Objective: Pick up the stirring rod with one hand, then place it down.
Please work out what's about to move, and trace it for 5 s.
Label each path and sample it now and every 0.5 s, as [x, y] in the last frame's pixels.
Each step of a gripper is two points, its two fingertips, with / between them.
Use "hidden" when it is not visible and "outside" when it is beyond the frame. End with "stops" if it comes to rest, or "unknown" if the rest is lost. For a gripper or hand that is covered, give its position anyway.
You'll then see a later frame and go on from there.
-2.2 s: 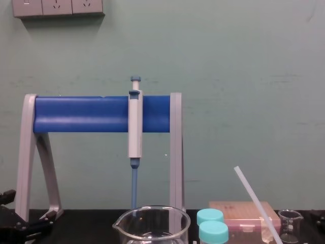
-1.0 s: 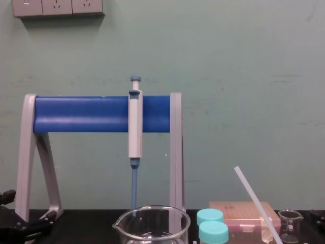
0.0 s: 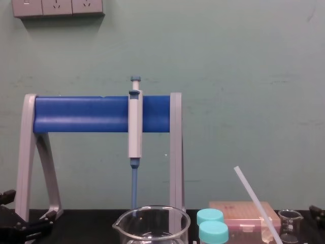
right black gripper: [311, 210]/[324, 189] [282, 196]/[304, 169] [252, 182]/[283, 150] [240, 183]/[270, 155] [233, 187]/[261, 164] [229, 196]/[255, 174] [228, 201]/[251, 181] [232, 199]/[249, 184] [235, 196]/[246, 186] [238, 194]/[245, 188] [241, 193]/[245, 189]

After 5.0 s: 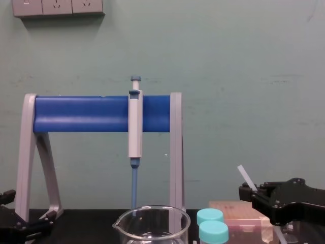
white stirring rod: [274, 227] [274, 199] [288, 175] [301, 152] [312, 156] stops
right black gripper: [241, 193]/[245, 189] [245, 161]/[249, 157] [262, 135]/[268, 131] [279, 109]/[286, 104] [292, 113]/[300, 108] stops

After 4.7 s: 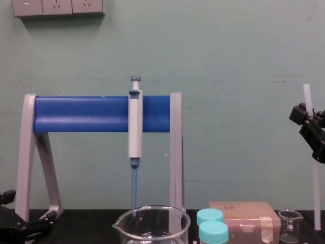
white stirring rod: [313, 157] [313, 157] [306, 161] [300, 165] [291, 173] [287, 184] [287, 198] [285, 204] [283, 212] [282, 217] [281, 219]
right black gripper: [293, 114]/[301, 109] [293, 114]/[301, 109] [286, 117]/[293, 112] [278, 120]/[286, 115] [269, 128]/[277, 123] [264, 140]/[271, 135] [263, 153]/[270, 148] [261, 160]/[267, 155] [257, 169]/[264, 165] [256, 175]/[261, 171] [254, 178]/[261, 172]

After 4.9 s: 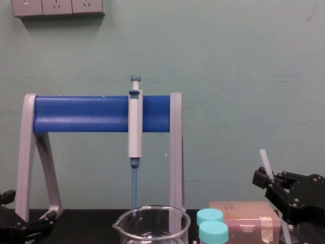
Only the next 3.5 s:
white stirring rod: [282, 219] [277, 220] [275, 223] [272, 225] stops
right black gripper: [255, 177]/[261, 173] [250, 178]/[263, 169] [246, 180]/[265, 165] [243, 181]/[268, 162] [240, 170]/[270, 146] [271, 135]/[310, 114] [291, 170]/[324, 151] [289, 175]/[324, 166]

